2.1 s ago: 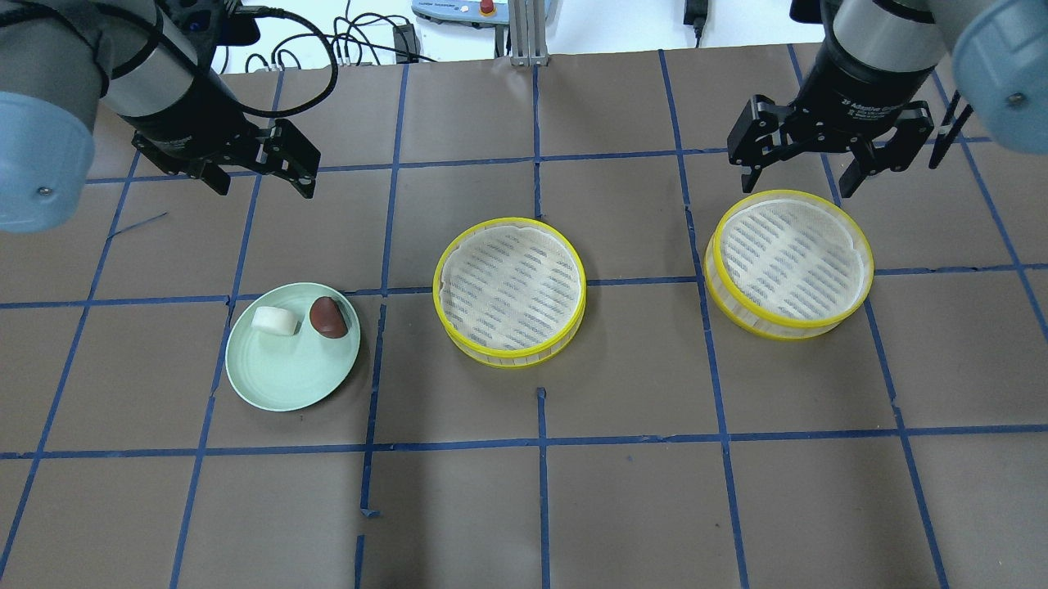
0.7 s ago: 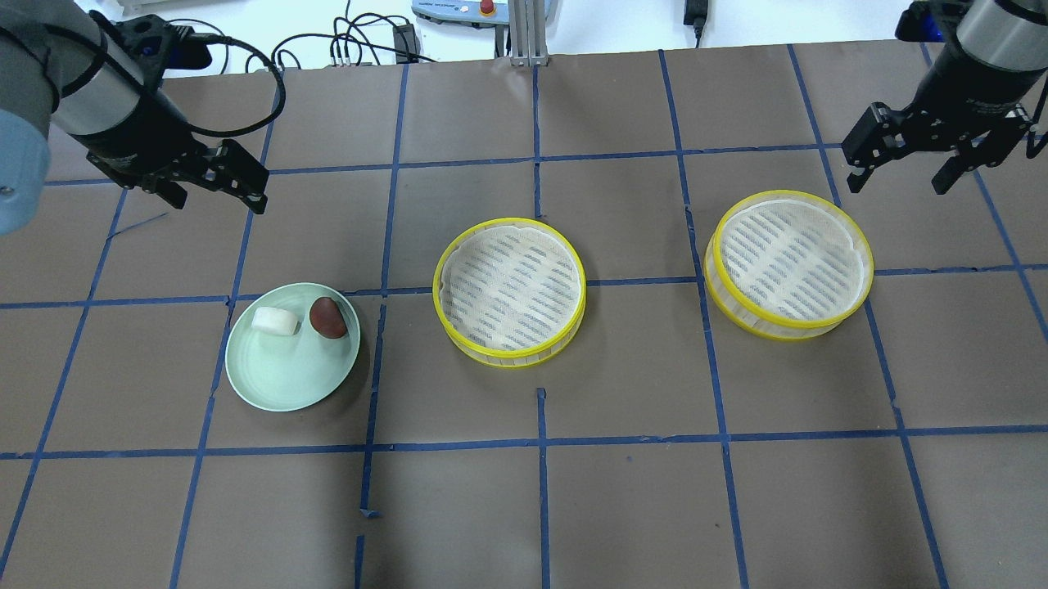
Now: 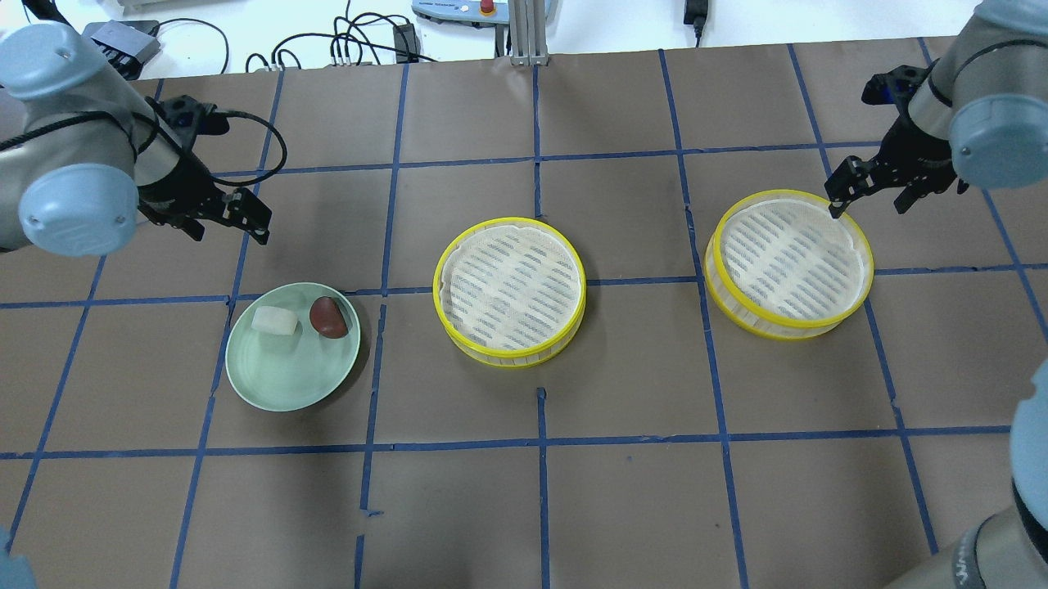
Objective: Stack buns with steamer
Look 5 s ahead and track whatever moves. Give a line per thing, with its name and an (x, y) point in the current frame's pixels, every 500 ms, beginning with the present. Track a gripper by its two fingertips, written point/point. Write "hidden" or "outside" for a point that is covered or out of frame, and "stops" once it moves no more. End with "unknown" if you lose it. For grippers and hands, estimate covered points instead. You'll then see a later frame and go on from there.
white bun: (273, 321) (273, 321) (273, 321) (273, 322) (270, 321) (253, 284) (338, 255) (443, 257) (519, 270) (519, 270) hidden
yellow-rimmed steamer basket: (789, 263) (789, 263) (790, 263) (799, 253) (822, 226) (835, 215) (830, 214) (815, 212) (797, 209) (691, 215) (564, 236)
robot's left gripper: (206, 239)/(266, 242) (238, 293)/(293, 294) (236, 309)/(291, 308) (237, 316)/(292, 311) (257, 330)/(286, 327) (251, 291)/(257, 290) (321, 253)/(328, 252) (479, 251)/(484, 249) (482, 263)/(517, 253) (353, 236)/(412, 233) (285, 298)/(342, 298)
robot's right gripper: (835, 213)/(895, 209) (834, 239)/(886, 235) (852, 254)/(866, 253) (861, 249)/(866, 248) (898, 213)/(904, 213) (920, 201)/(926, 200) (909, 200)/(915, 200) (907, 200)/(914, 199) (878, 196)/(885, 195) (770, 199)/(776, 198) (640, 226)/(646, 226)

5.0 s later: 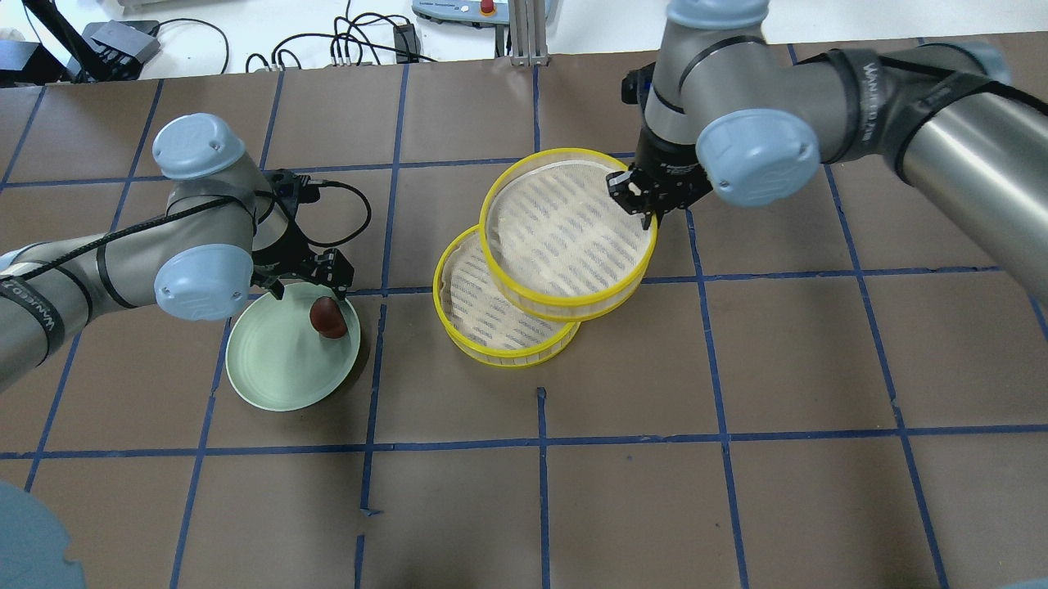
brown bun: (327, 317) (327, 318) (324, 320) (315, 303) (354, 251) (415, 215) (480, 223) (476, 220) (484, 230) (492, 240) (495, 244)
yellow-rimmed steamer basket: (568, 234) (515, 261) (509, 269) stops
robot's left gripper: (285, 295)/(342, 295) (287, 313)/(342, 310) (298, 324)/(340, 321) (313, 304)/(320, 303) (315, 240)/(320, 240) (412, 214)/(417, 213) (488, 225)/(497, 223) (469, 223)/(528, 207) (462, 224)/(525, 209) (348, 189)/(416, 189) (220, 206)/(298, 208)
robot's right gripper: (647, 224)/(652, 223) (591, 251)/(596, 251) (586, 260)/(591, 259) (581, 265)/(587, 265) (572, 265)/(598, 262) (601, 221)/(670, 218) (697, 179)/(777, 185) (714, 172)/(801, 177) stops

